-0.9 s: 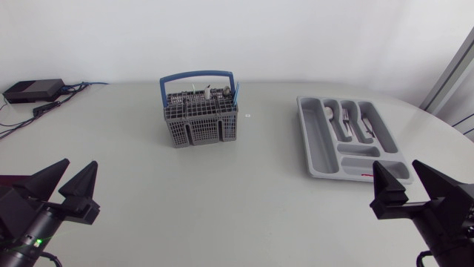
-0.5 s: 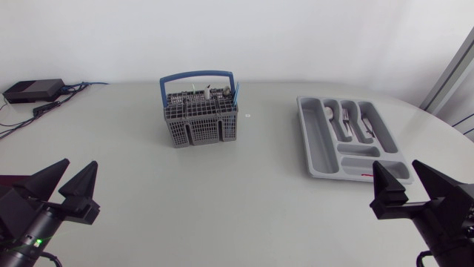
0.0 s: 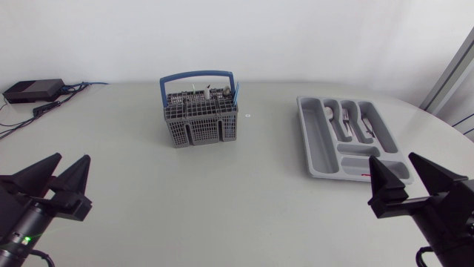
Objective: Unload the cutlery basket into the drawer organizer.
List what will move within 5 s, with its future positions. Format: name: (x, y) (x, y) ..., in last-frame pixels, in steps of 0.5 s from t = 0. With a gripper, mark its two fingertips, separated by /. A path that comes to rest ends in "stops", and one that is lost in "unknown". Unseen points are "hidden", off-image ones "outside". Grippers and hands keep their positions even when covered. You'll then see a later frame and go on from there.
gray cutlery basket with blue handle: (201, 113) (201, 113) (201, 113) (201, 113) (201, 113) (201, 113) (201, 130) (206, 157) (207, 162) stops
thin blue chopsticks: (233, 108) (233, 108) (233, 108) (233, 108) (233, 108) (234, 108) (240, 127) (248, 160) (250, 166) stops
robot's left gripper: (65, 158)/(104, 161) (77, 125)/(113, 124) (109, 117)/(139, 120) (147, 99)/(170, 109) (160, 93)/(177, 100) (167, 94)/(175, 97) (167, 108)/(174, 111) (164, 134)/(174, 141) (157, 139)/(178, 157) (137, 155)/(158, 178) (131, 152)/(151, 174)
robot's right gripper: (368, 157)/(409, 155) (341, 107)/(381, 105) (295, 112)/(327, 106) (290, 121)/(321, 114) (269, 128)/(297, 119) (261, 129)/(289, 120) (259, 132)/(287, 121) (269, 151)/(297, 136) (279, 163)/(308, 145) (267, 170)/(293, 154) (259, 173)/(282, 162)

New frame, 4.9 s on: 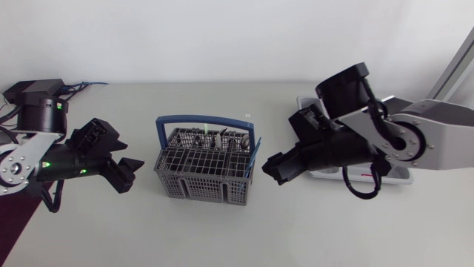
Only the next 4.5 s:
gray cutlery basket with blue handle: (207, 162) (206, 157) (208, 150) stops
thin blue chopsticks: (250, 165) (250, 159) (250, 151) (250, 149) (250, 149) (250, 149) (250, 149) (250, 149) (250, 148) (256, 129)
robot's left gripper: (129, 151)/(150, 174) (148, 159)/(166, 181) (155, 153)/(172, 174) (137, 139)/(157, 160) (135, 136)/(156, 159) (138, 137)/(159, 161) (145, 143)/(164, 166) (147, 145)/(166, 167) stops
robot's right gripper: (261, 171)/(285, 159) (252, 170)/(273, 160) (254, 155)/(275, 148) (269, 146)/(293, 137) (256, 140)/(281, 134) (245, 141)/(263, 138) (247, 140)/(258, 139) (248, 143)/(255, 142) (249, 138)/(249, 138) (256, 122)/(256, 122)

